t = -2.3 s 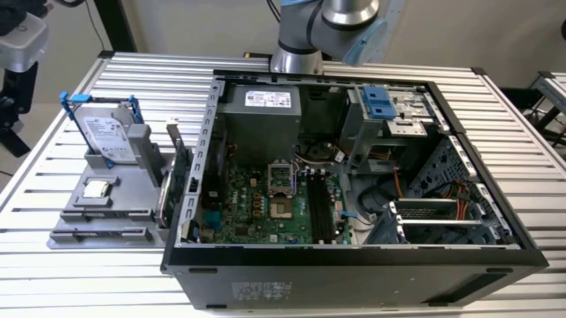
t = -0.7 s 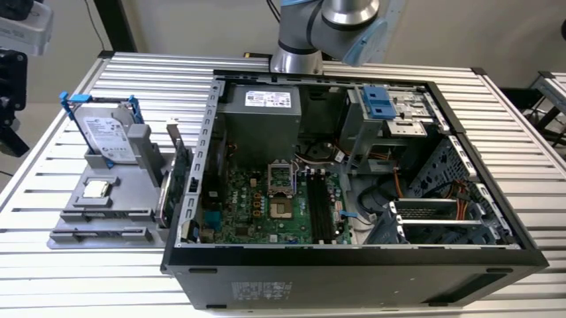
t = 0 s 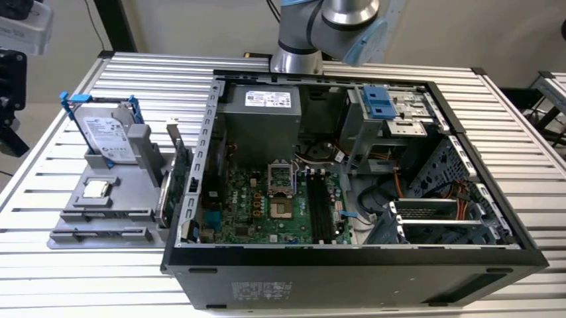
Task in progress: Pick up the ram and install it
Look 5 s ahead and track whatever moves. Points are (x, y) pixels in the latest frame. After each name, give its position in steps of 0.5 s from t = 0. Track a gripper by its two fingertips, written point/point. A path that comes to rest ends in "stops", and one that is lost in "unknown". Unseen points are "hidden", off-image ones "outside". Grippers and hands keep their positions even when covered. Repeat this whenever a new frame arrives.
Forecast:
gripper: (17, 154)/(17, 154) (16, 155)/(16, 155) (18, 155)/(18, 155) (21, 154)/(21, 154) (21, 154)/(21, 154) (21, 154)/(21, 154) (21, 154)/(21, 154) (35, 118)/outside (35, 118)/outside (36, 118)/outside (39, 120)/outside

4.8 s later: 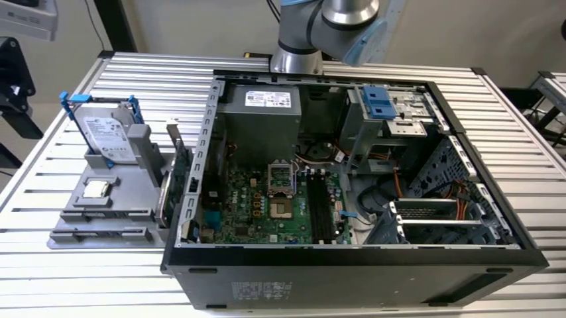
gripper: (37, 119)/outside (40, 122)/outside (40, 122)/outside (40, 122)/outside (41, 124)/outside (42, 125)/outside (42, 125)/outside (43, 126)/(1, 187) (44, 127)/(2, 188) stops

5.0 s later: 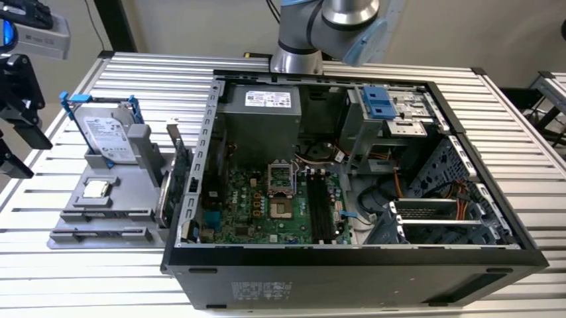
gripper: (46, 130)/(5, 191) (46, 130)/(6, 191) (47, 132)/(7, 192) (49, 133)/(9, 194) (51, 134)/(11, 195) (51, 135)/(13, 196) (53, 137)/(14, 197) (54, 139)/(16, 199) (55, 141)/(18, 201) (57, 143)/(20, 202) (58, 144)/(22, 204)

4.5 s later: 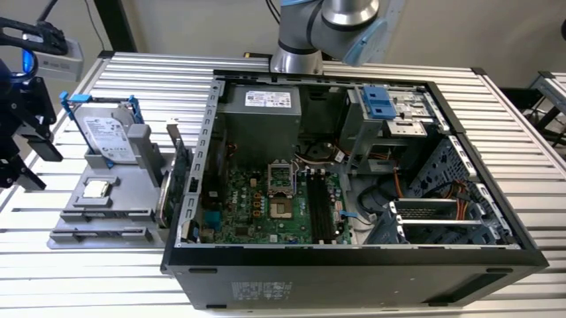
gripper: (57, 143)/(20, 202) (58, 144)/(22, 204) (59, 146)/(24, 205) (60, 147)/(25, 206) (61, 148)/(26, 207) (61, 148)/(26, 207) (62, 150)/(28, 209) (64, 152)/(30, 211) (66, 154)/(32, 213) stops

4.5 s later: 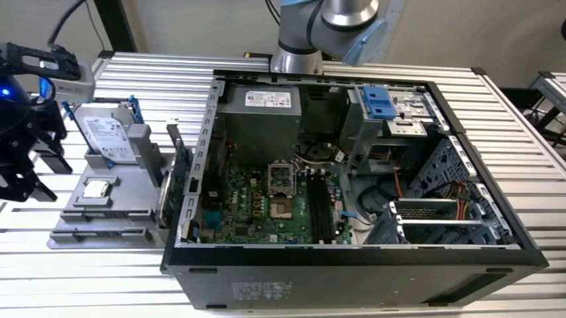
gripper: (67, 156)/(34, 214) (68, 157)/(36, 215) (69, 158)/(37, 216) (69, 159)/(38, 217) (70, 160)/(39, 218) (71, 161)/(39, 219) (71, 161)/(40, 219) (72, 162)/(41, 220) (74, 165)/(43, 222) (75, 167)/(46, 224) (76, 170)/(50, 226)

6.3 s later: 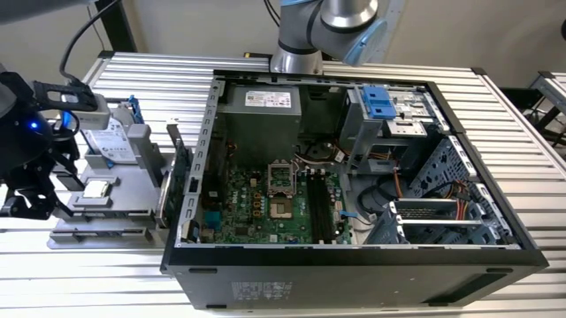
gripper: (80, 174)/(54, 230) (81, 176)/(56, 232) (81, 177)/(57, 232) (82, 177)/(57, 233) (83, 178)/(58, 233) (83, 179)/(59, 234) (84, 181)/(60, 236) (85, 182)/(62, 237) (86, 184)/(64, 239) stops

